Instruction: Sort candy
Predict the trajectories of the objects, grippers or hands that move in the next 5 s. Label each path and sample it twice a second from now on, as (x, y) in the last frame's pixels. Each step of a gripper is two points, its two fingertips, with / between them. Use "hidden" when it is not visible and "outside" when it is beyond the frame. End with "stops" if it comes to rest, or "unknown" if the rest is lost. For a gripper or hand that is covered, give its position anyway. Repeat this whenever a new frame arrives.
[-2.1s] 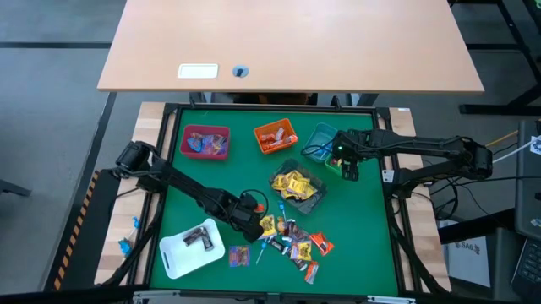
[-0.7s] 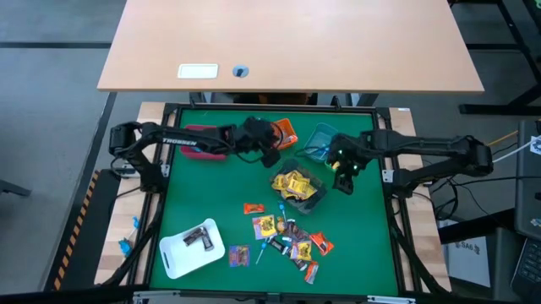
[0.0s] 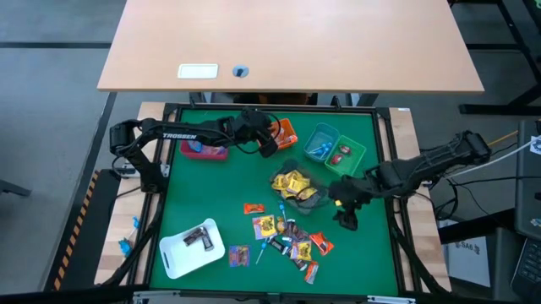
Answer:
orange candy packet: (322, 243) (322, 243) (322, 243) (322, 243) (321, 241) (321, 239) (319, 224) (306, 194) (292, 156) (284, 128) (282, 130)
robot's left gripper: (273, 126)/(275, 130) (272, 126)/(275, 130) (272, 126)/(275, 131) (272, 126)/(275, 131) (273, 129)/(276, 134) (279, 145)/(281, 150) (276, 182)/(276, 188) (269, 209)/(269, 215) (264, 226)/(262, 232) (263, 226)/(262, 232) (261, 230)/(260, 236)
robot's right gripper: (332, 219)/(334, 205) (331, 241)/(335, 226) (324, 253)/(328, 239) (320, 249)/(325, 236) (321, 246)/(325, 236) (325, 243)/(326, 239) (324, 233)/(325, 229) (312, 200)/(312, 196) (290, 159)/(291, 156) (284, 132)/(286, 128) (283, 134)/(284, 129)

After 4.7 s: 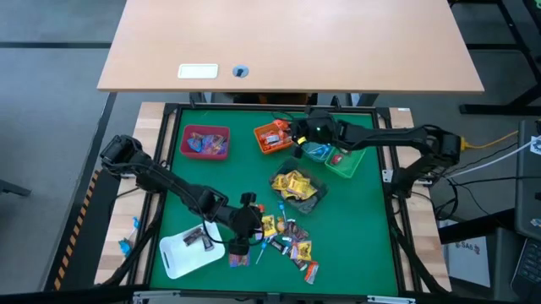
orange candy packet: (281, 127) (282, 133) (281, 136) stops
purple candy packet: (239, 256) (239, 256) (239, 256) (239, 256) hidden hidden hidden hidden hidden hidden (205, 138)
robot's left gripper: (263, 226)/(262, 232) (260, 233)/(259, 240) (253, 238)/(252, 249) (248, 246)/(247, 257) (247, 247)/(246, 257) (246, 248)/(246, 251) (249, 244)/(249, 244) (253, 204)/(253, 204) (225, 140)/(225, 140) (215, 125)/(215, 125) (214, 124)/(217, 128)
robot's right gripper: (283, 131)/(285, 127) (282, 135)/(285, 127) (282, 138)/(287, 125) (285, 142)/(289, 129) (286, 142)/(290, 130) (287, 144)/(291, 131) (290, 144)/(294, 131) (303, 148)/(306, 134) (311, 177)/(310, 161) (320, 204)/(317, 188) (329, 224)/(325, 207)

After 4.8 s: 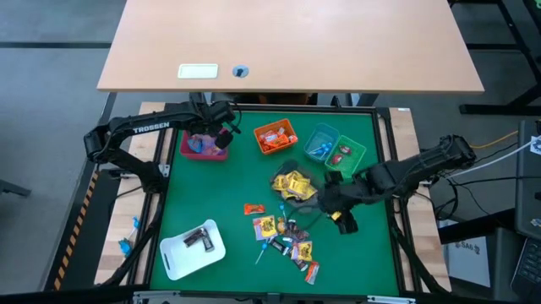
orange and white candy bar: (311, 272) (311, 272) (311, 272) (311, 272) (311, 272) (309, 272) (307, 266) (301, 240) (287, 189) (274, 138) (274, 132)
robot's left gripper: (214, 124)/(216, 126) (216, 127)/(220, 131) (220, 131)/(223, 136) (223, 135)/(226, 140) (228, 140)/(231, 145) (229, 141)/(232, 146) (229, 141)/(232, 146) (235, 156)/(237, 162) (237, 175)/(238, 181) (247, 186)/(247, 193) (250, 196)/(250, 202)
robot's right gripper: (326, 217)/(322, 201) (329, 246)/(326, 228) (328, 280)/(322, 262) (323, 278)/(317, 262) (315, 275)/(309, 260) (314, 273)/(309, 261) (313, 269)/(311, 263) (312, 240)/(310, 234) (299, 180)/(296, 175) (290, 139)/(289, 133) (281, 130)/(281, 124)

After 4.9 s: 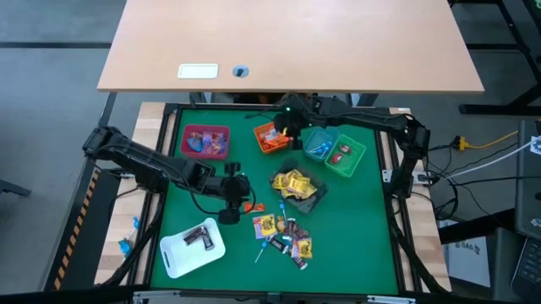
orange candy bar: (254, 208) hidden hidden hidden hidden hidden hidden hidden (272, 177) (273, 145) (275, 131)
robot's left gripper: (250, 193)/(249, 200) (252, 203)/(251, 210) (253, 205)/(252, 215) (257, 199)/(257, 212) (258, 200)/(258, 210) (258, 205)/(258, 210) (258, 206)/(258, 209) (259, 206)/(258, 209) (267, 186)/(267, 189) (277, 140)/(278, 143) (272, 128)/(275, 133)
robot's right gripper: (281, 131)/(280, 125) (281, 128)/(281, 122) (280, 131)/(279, 118) (281, 132)/(280, 119) (295, 137)/(295, 124) (313, 148)/(314, 134) (332, 160)/(333, 145) (345, 181)/(348, 168) (325, 214)/(324, 202) (315, 217)/(315, 205) (313, 223)/(311, 212)

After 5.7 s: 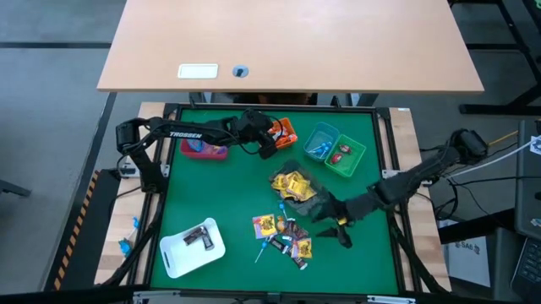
yellow and purple candy packet: (302, 247) (302, 247) (302, 247) (301, 245) (301, 245) (305, 240) (304, 224) (296, 189) (293, 178) stops
robot's left gripper: (271, 128)/(275, 134) (271, 128)/(275, 134) (272, 128)/(275, 134) (272, 128)/(275, 134) (272, 129)/(275, 135) (277, 138)/(279, 146) (280, 165)/(281, 173) (273, 192)/(273, 201) (272, 215)/(271, 225) (284, 237)/(282, 247) (283, 243)/(280, 251)
robot's right gripper: (315, 236)/(311, 223) (316, 255)/(313, 240) (311, 256)/(308, 242) (308, 251)/(306, 240) (307, 249)/(307, 248) (312, 247)/(311, 246) (310, 227)/(310, 226) (299, 191)/(299, 190) (300, 180)/(300, 178) stops

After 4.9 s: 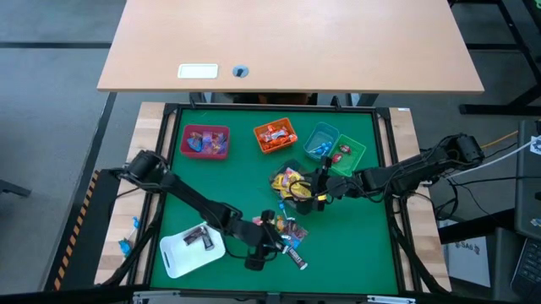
robot's left gripper: (283, 242)/(281, 251) (277, 240)/(274, 248) (276, 238)/(274, 246) (276, 240)/(275, 243) (279, 239)/(278, 242) (233, 244)/(233, 248) (195, 245)/(196, 248) (193, 236)/(197, 242) (206, 239)/(210, 247) (211, 237)/(214, 245) (211, 237)/(214, 245)
robot's right gripper: (300, 183)/(302, 176) (300, 183)/(301, 176) (300, 183)/(301, 176) (300, 183)/(301, 176) (300, 186)/(301, 179) (307, 214)/(305, 207) (319, 237)/(315, 230) (323, 246)/(319, 238) (317, 243)/(315, 236) (316, 243)/(315, 236) (312, 239)/(312, 227)

